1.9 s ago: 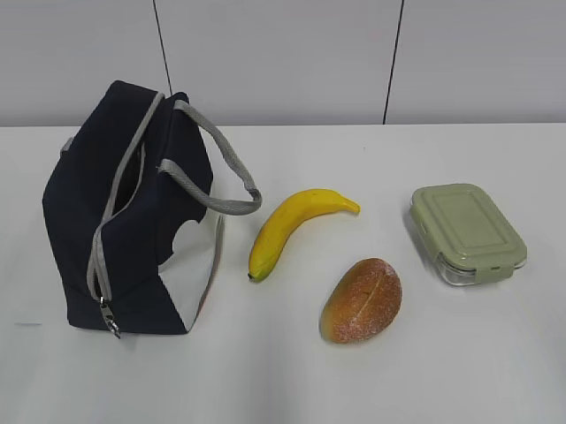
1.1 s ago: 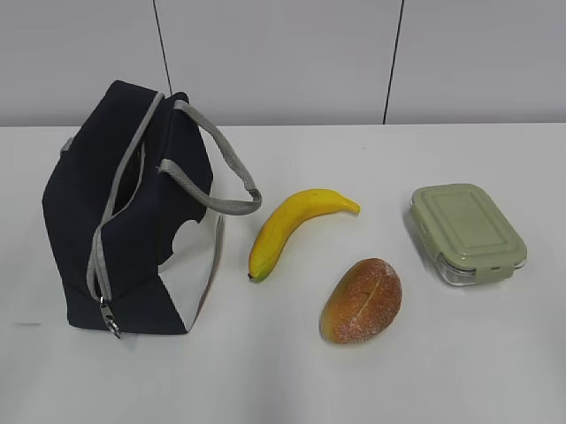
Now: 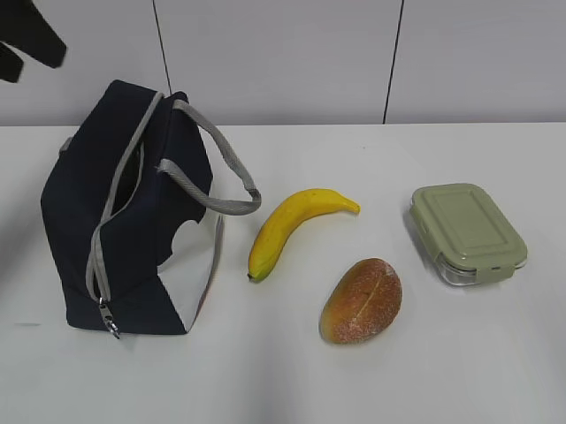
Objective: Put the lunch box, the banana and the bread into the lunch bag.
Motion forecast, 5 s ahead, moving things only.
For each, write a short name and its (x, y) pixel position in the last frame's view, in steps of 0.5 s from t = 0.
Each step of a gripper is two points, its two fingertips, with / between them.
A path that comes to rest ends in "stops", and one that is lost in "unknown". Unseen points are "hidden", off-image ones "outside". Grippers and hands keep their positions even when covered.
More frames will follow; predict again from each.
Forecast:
navy lunch bag: (136, 212) (136, 212) (137, 212) (137, 212) (138, 212) (139, 213) (144, 209) (152, 201) stops
robot's left gripper: (42, 76)/(79, 61) (91, 126)/(116, 118) (106, 126)/(130, 117) (107, 128)/(130, 120) (114, 134)/(127, 129) (123, 136)/(124, 136) (123, 135)/(124, 135) (133, 115)/(133, 115) (135, 110)/(135, 110) stops
robot's right gripper: outside outside outside outside outside outside outside outside outside outside (536, 210)/outside

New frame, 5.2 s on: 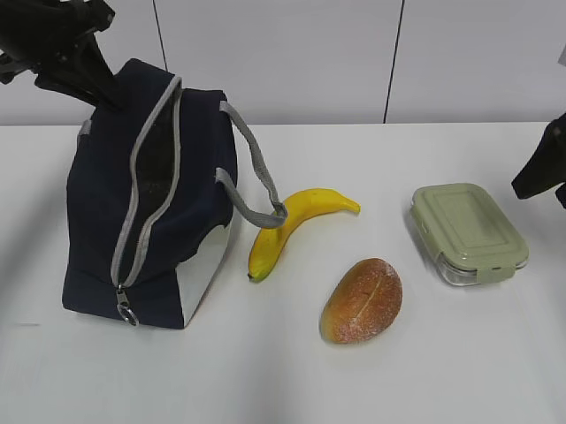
green-lidded lunch box: (468, 233) (468, 233) (468, 233) (464, 234) (454, 235) (454, 235) (454, 235) (447, 236) (433, 234) stops
robot's right gripper: (519, 198)/(557, 206) (490, 203)/(519, 208) (475, 212)/(502, 221) (465, 221)/(488, 231) (467, 220)/(481, 227) (463, 219)/(485, 229) (471, 211)/(495, 221) (470, 238)/(493, 250) (453, 231)/(475, 246) (449, 228)/(469, 241) (440, 221)/(458, 236)

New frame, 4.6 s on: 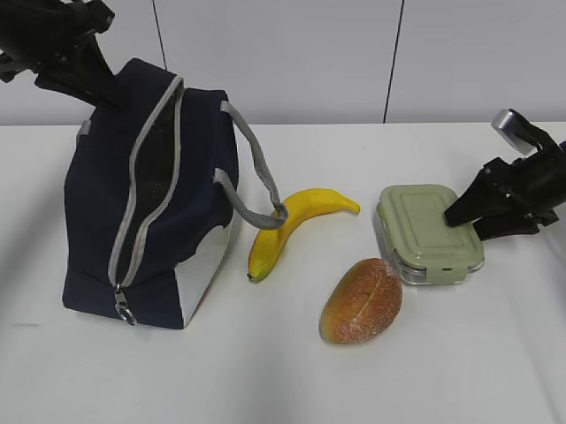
navy lunch bag: (152, 199) (152, 199) (152, 199) (152, 199) (152, 199) (152, 199) (152, 199) (153, 198) (157, 193) (165, 175) (171, 157)
green-lidded lunch box: (430, 234) (429, 234) (428, 233) (428, 233) (429, 232) (434, 223) (432, 183) (387, 131) (300, 91) (242, 88) (235, 112)
robot's left gripper: (136, 110)/(136, 110) (136, 110)/(136, 110) (136, 110)/(136, 110) (136, 110)/(136, 110) (136, 110)/(136, 110) (136, 110)/(136, 110) (136, 110)/(136, 110) (136, 110)/(136, 110) (145, 104)/(145, 104) (159, 70)/(159, 70) (166, 47)/(167, 47)
robot's right gripper: (447, 226)/(467, 240) (440, 221)/(458, 236) (441, 221)/(455, 234) (440, 220)/(455, 233) (440, 220)/(455, 232) (447, 208)/(462, 220) (450, 180)/(466, 194) (418, 112)/(433, 131) (300, 57)/(321, 82) (258, 54)/(282, 82) (252, 83)/(279, 103)

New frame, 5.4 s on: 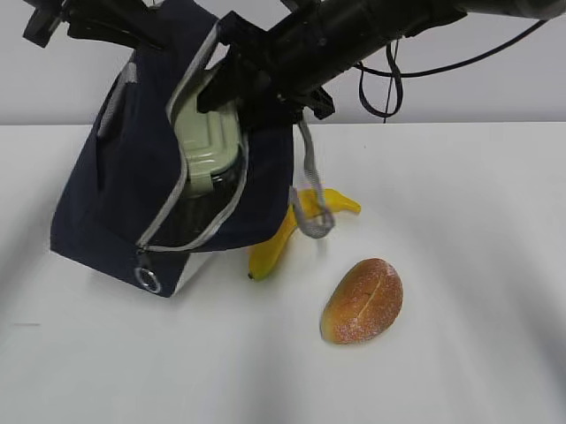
navy lunch bag: (172, 155) (164, 153) (156, 148) (188, 172) (180, 175) (159, 182) (140, 186) stops
green-lidded lunch box: (196, 129) (166, 120) hidden (196, 218) (189, 217) (168, 219) (148, 221) stops
robot's left gripper: (181, 49)/(181, 49) (187, 43)/(187, 43) (189, 39)/(189, 39) (154, 41)/(154, 41) (134, 56)/(134, 56) (102, 81)/(102, 81) (71, 94)/(71, 94) stops
robot's right gripper: (202, 110)/(231, 127) (171, 108)/(202, 123) (155, 122)/(189, 139) (148, 111)/(189, 130) (194, 74)/(234, 87) (282, 39)/(327, 42) (327, 152)/(372, 152) (302, 178)/(345, 187) (293, 187)/(329, 206) (288, 201)/(320, 223) (283, 196)/(314, 219)

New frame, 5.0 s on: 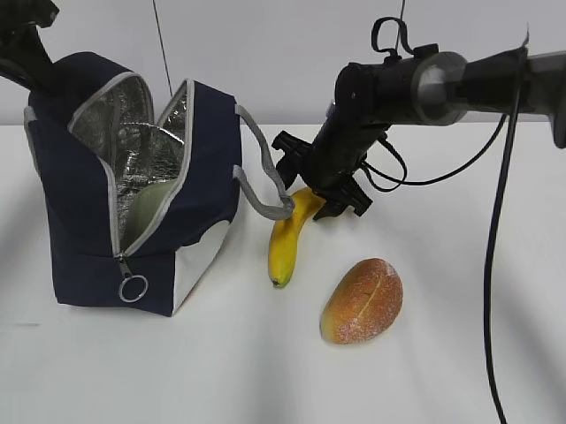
navy lunch bag: (137, 186) (137, 186) (140, 186) (148, 185) (156, 184) stops
green-lidded lunch box: (144, 223) (144, 223) (147, 222) (154, 221) (162, 221) stops
yellow banana: (298, 226) (302, 222) (292, 204) (258, 167) (224, 129) (189, 131) (161, 172) (149, 180) stops
robot's left gripper: (70, 95)/(70, 95) (70, 95)/(70, 95) (70, 95)/(70, 95) (71, 94)/(71, 94) (87, 89)/(87, 89) (102, 81)/(102, 81) (102, 81)/(102, 81) (98, 83)/(98, 83) stops
robot's right gripper: (283, 196)/(314, 219) (286, 206)/(308, 222) (320, 179)/(345, 188) (343, 99)/(369, 105) (249, 22)/(280, 35) (139, 103)/(176, 114) (118, 113)/(155, 129) (132, 121)/(176, 133) (170, 47)/(219, 53) (309, 172)/(360, 165) (384, 294)/(436, 302)

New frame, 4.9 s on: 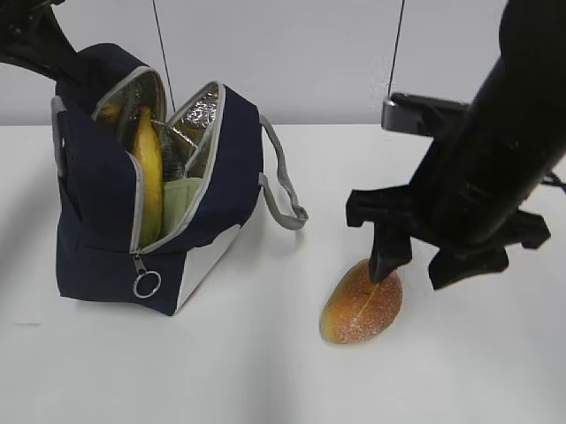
brown bread roll: (362, 301) (362, 301) (356, 293) (355, 288) (360, 267) (312, 150) (233, 114) (198, 140) (190, 124) (200, 153) (210, 187)
robot's right gripper: (378, 279)/(431, 282) (360, 274)/(415, 306) (344, 286)/(391, 322) (346, 282)/(378, 309) (348, 261)/(381, 282) (310, 115)/(345, 134) (212, 97)/(249, 112) (169, 129)/(211, 138) (167, 106)/(218, 114) (162, 115)/(216, 121) (230, 61)/(278, 69)

